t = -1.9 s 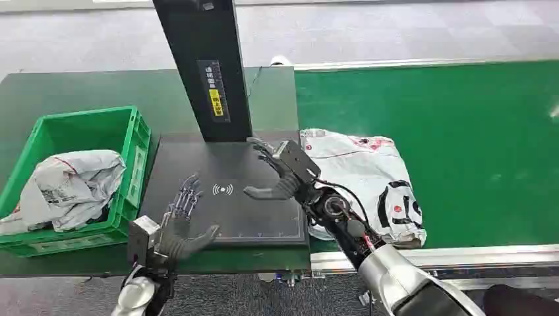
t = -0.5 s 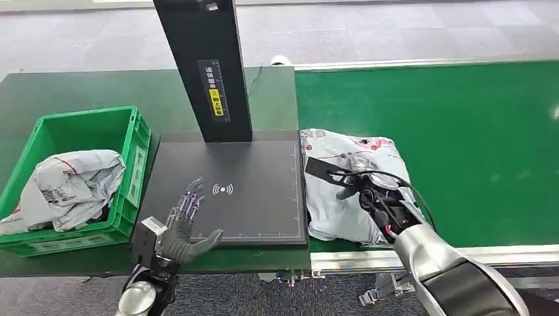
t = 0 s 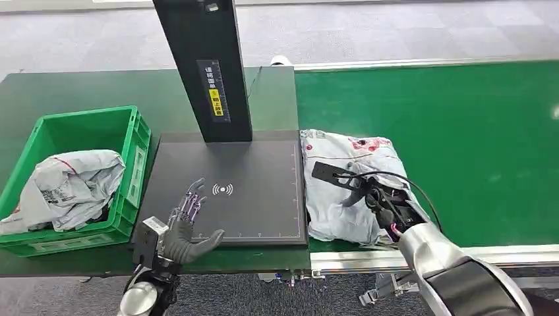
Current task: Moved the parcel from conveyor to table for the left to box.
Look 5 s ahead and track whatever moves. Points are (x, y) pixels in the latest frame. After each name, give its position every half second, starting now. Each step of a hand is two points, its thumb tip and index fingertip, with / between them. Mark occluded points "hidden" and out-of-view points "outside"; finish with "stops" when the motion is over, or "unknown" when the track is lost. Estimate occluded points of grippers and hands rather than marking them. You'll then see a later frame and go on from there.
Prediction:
white plastic parcel with red and black print: (361, 188) (361, 191) (361, 193) (361, 193) (361, 193) (361, 193) (361, 193) (359, 194) (357, 196) (354, 197) (352, 192)
left robot hand: (223, 231)/(204, 179) (224, 228)/(204, 175) (223, 228)/(203, 176) (220, 231)/(199, 179) (217, 233)/(195, 182) (214, 234)/(192, 182) (214, 230)/(192, 179) (216, 230)/(194, 179) (219, 228)/(198, 177) stops
right robot hand: (342, 205)/(348, 166) (344, 200)/(347, 174) (344, 197)/(343, 176) (335, 197)/(334, 168) (325, 196)/(324, 159) (317, 193)/(313, 151) (320, 208)/(317, 168) (322, 218)/(320, 179) (321, 219)/(319, 185) (319, 218)/(316, 190) (316, 207)/(312, 182)

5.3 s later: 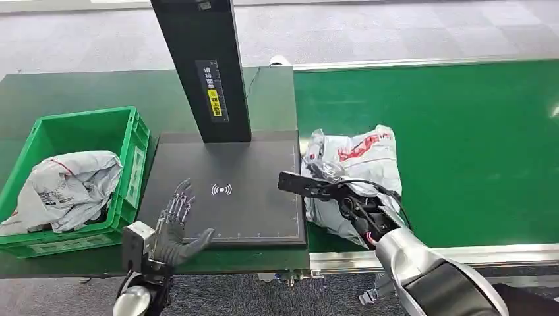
white plastic parcel with red and black print: (353, 184) (323, 141) (321, 127) (321, 125) (262, 177) (245, 198) (249, 196) (255, 191) (259, 188) (260, 190) (261, 192)
left robot hand: (212, 230)/(190, 180) (199, 232)/(176, 181) (196, 233)/(171, 182) (196, 233)/(170, 182) (173, 216)/(133, 169) (166, 211)/(123, 166) (167, 210)/(124, 166) (168, 210)/(124, 167) (169, 211)/(125, 167) (172, 212)/(129, 166) (189, 214)/(147, 161)
right robot hand: (313, 191)/(308, 167) (313, 127)/(314, 101) (314, 118)/(315, 88) (314, 116)/(315, 86) (252, 181)/(238, 152) (232, 211)/(210, 185) (233, 211)/(209, 177) (236, 206)/(211, 162) (237, 196)/(219, 142) (247, 172)/(248, 112) (271, 148)/(286, 88)

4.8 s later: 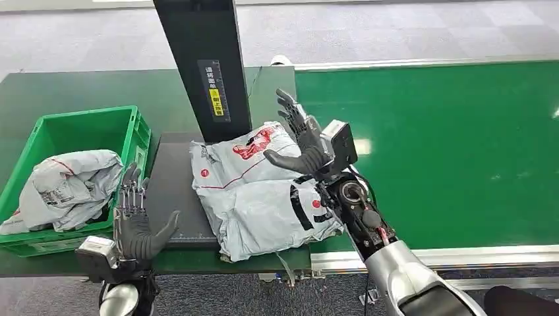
white plastic parcel with red and black print: (261, 192) (261, 192) (261, 192) (261, 192) (260, 193) (245, 190) (220, 189) (223, 179) (212, 149) (176, 97) (125, 70)
left robot hand: (177, 211)/(134, 162) (207, 219)/(165, 160) (224, 214)/(188, 151) (269, 209)/(278, 157) (285, 219)/(291, 184) (264, 207)/(264, 189) (227, 197)/(219, 180) (212, 197)/(196, 179) (201, 173)/(180, 152) (171, 128)/(144, 103) (138, 95)/(115, 73)
right robot hand: (265, 153)/(278, 91) (281, 140)/(299, 83) (282, 139)/(300, 83) (274, 141)/(293, 82) (284, 141)/(305, 83) (295, 153)/(315, 99) (292, 165)/(306, 113) (286, 189)/(297, 135) (280, 199)/(294, 146) (280, 202)/(301, 150) (288, 198)/(311, 142)

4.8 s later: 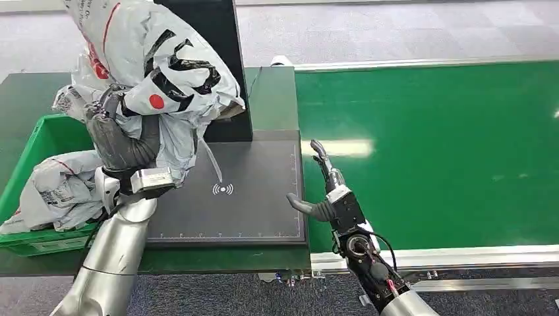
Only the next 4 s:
white plastic parcel with red and black print: (147, 83) (92, 51) (75, 91) (74, 125) (74, 135) (80, 132) (88, 126) stops
left robot hand: (151, 113)/(122, 90) (119, 66)/(105, 47) (121, 72)/(108, 56) (121, 109)/(110, 94) (120, 119)/(107, 104) (103, 103)/(67, 71) (83, 82)/(18, 30) (61, 129)/(3, 94) (154, 188)/(122, 137)
right robot hand: (288, 196)/(313, 141) (286, 201)/(309, 143) (282, 214)/(295, 154) (271, 217)/(282, 156) (268, 219)/(278, 157) (269, 222)/(278, 160) (271, 226)/(279, 164) (275, 221)/(288, 159) (292, 204)/(310, 150)

